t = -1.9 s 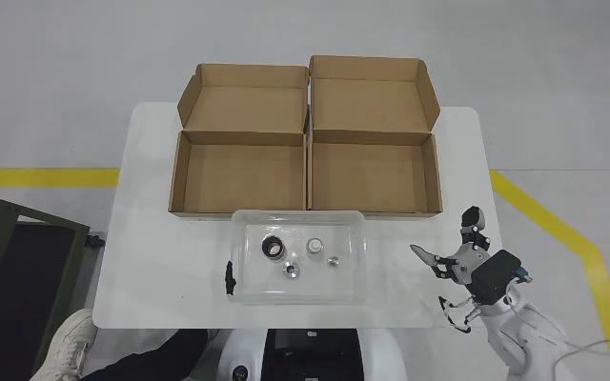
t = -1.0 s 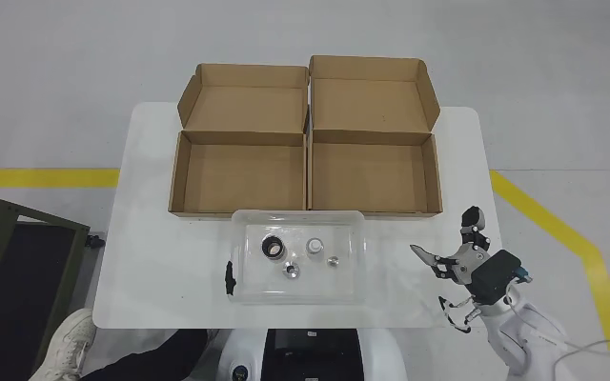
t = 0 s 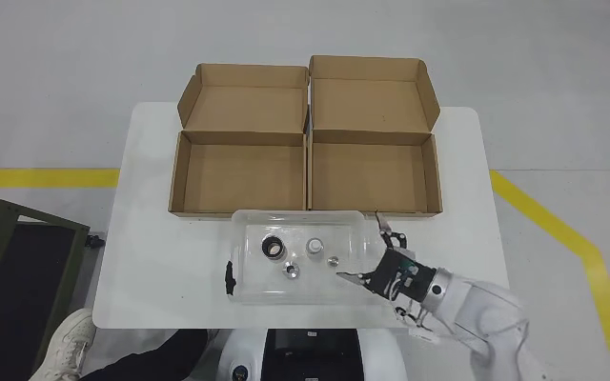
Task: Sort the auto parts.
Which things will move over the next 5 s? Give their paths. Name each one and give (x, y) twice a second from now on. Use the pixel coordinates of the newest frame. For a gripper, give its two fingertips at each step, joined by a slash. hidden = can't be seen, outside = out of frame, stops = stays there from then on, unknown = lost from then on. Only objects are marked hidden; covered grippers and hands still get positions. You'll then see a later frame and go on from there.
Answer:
white plastic bottle: (315, 248) (315, 248) (315, 248) (315, 248) (314, 250) (306, 249) (310, 232) (338, 217) (371, 203) (383, 192) (365, 185)
robot's right gripper: (337, 276)/(371, 213) (310, 284)/(334, 220) (300, 280)/(320, 218) (304, 260)/(313, 232) (301, 259)/(307, 239) (292, 258)/(298, 236) (293, 246)/(301, 218) (348, 218)/(361, 187) (400, 204)/(417, 172) (352, 202)/(368, 174) (329, 186)/(343, 167)

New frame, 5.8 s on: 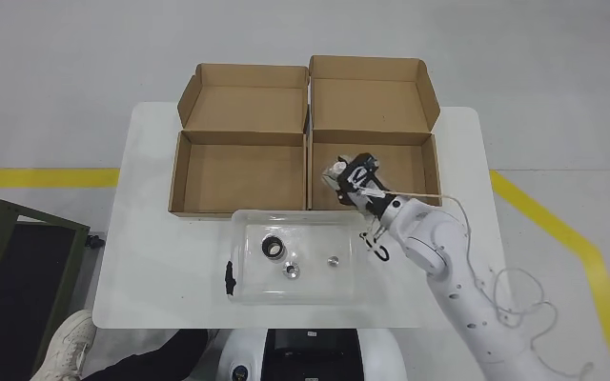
robot's right gripper: (324, 175)/(336, 161) (323, 173)/(335, 161) (322, 173)/(337, 159) (312, 188)/(352, 148) (314, 202)/(353, 152) (316, 252)/(348, 190) (322, 286)/(341, 221) (325, 286)/(339, 225) (328, 277)/(336, 235) (328, 274)/(334, 241) (328, 271)/(333, 245)

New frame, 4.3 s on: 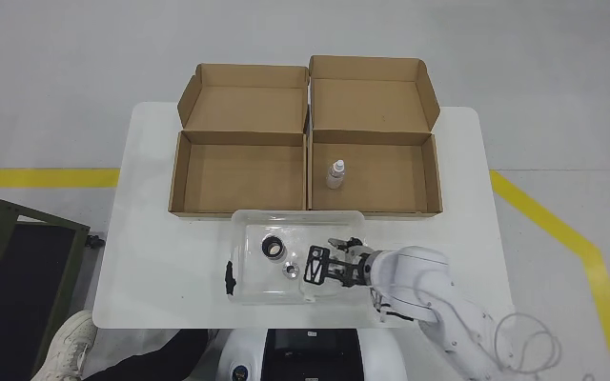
small yellowish part with silver top: (333, 261) (333, 261) (332, 261) (318, 256) (302, 250) (306, 237) (337, 216) (359, 204) (353, 198) (347, 193) (354, 191)
robot's right gripper: (329, 274)/(336, 238) (328, 273)/(333, 243) (329, 265)/(331, 253) (319, 257)/(320, 249) (293, 250)/(295, 241) (290, 242)/(294, 230) (328, 217)/(334, 204) (350, 208)/(358, 194) (343, 198)/(349, 187) (341, 192)/(346, 184) (351, 192)/(355, 185)

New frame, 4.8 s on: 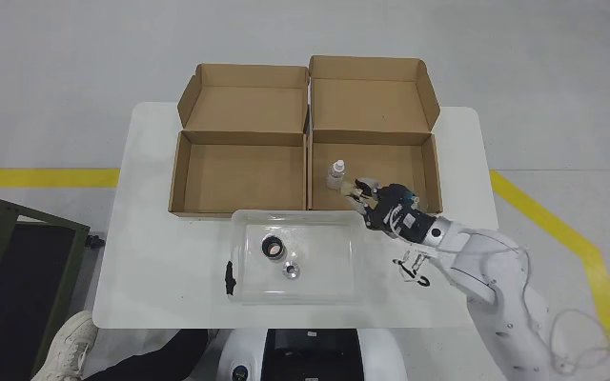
small yellowish part with silver top: (354, 191) hidden hidden (364, 185) stops
robot's right gripper: (347, 192)/(352, 185) (361, 184)/(365, 178) (363, 187)/(367, 182) (360, 185)/(364, 179) (360, 188)/(365, 181) (351, 192)/(371, 164) (341, 207)/(368, 163) (321, 264)/(346, 196) (298, 286)/(315, 218) (293, 285)/(306, 221) (296, 284)/(304, 230)

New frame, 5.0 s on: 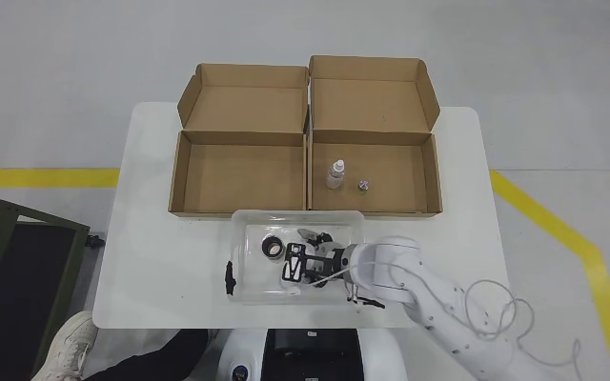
hollow metal cylinder: (291, 271) (291, 271) (291, 271) (288, 272) (279, 269) (279, 247) (305, 218) (325, 207) (319, 200) (295, 190) (266, 180)
robot's right gripper: (296, 284)/(304, 230) (291, 282)/(295, 244) (287, 284)/(288, 256) (285, 280)/(286, 260) (276, 281)/(277, 259) (264, 262)/(269, 235) (292, 232)/(301, 198) (313, 220)/(323, 182) (312, 220)/(323, 183) (275, 199)/(285, 169) (251, 191)/(261, 169)

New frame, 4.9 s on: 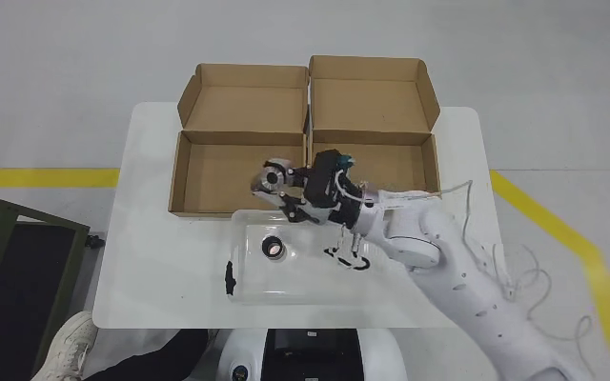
hollow metal cylinder: (269, 180) (256, 179) (250, 181) (250, 185) (252, 188) (252, 189) hidden hidden (252, 189) stops
robot's right gripper: (254, 192)/(264, 168) (242, 184)/(253, 166) (238, 183)/(250, 168) (240, 184)/(251, 171) (240, 190)/(251, 176) (221, 203)/(255, 160) (211, 231)/(243, 174) (228, 263)/(251, 197) (249, 282)/(263, 217) (258, 281)/(273, 220) (262, 262)/(270, 232)

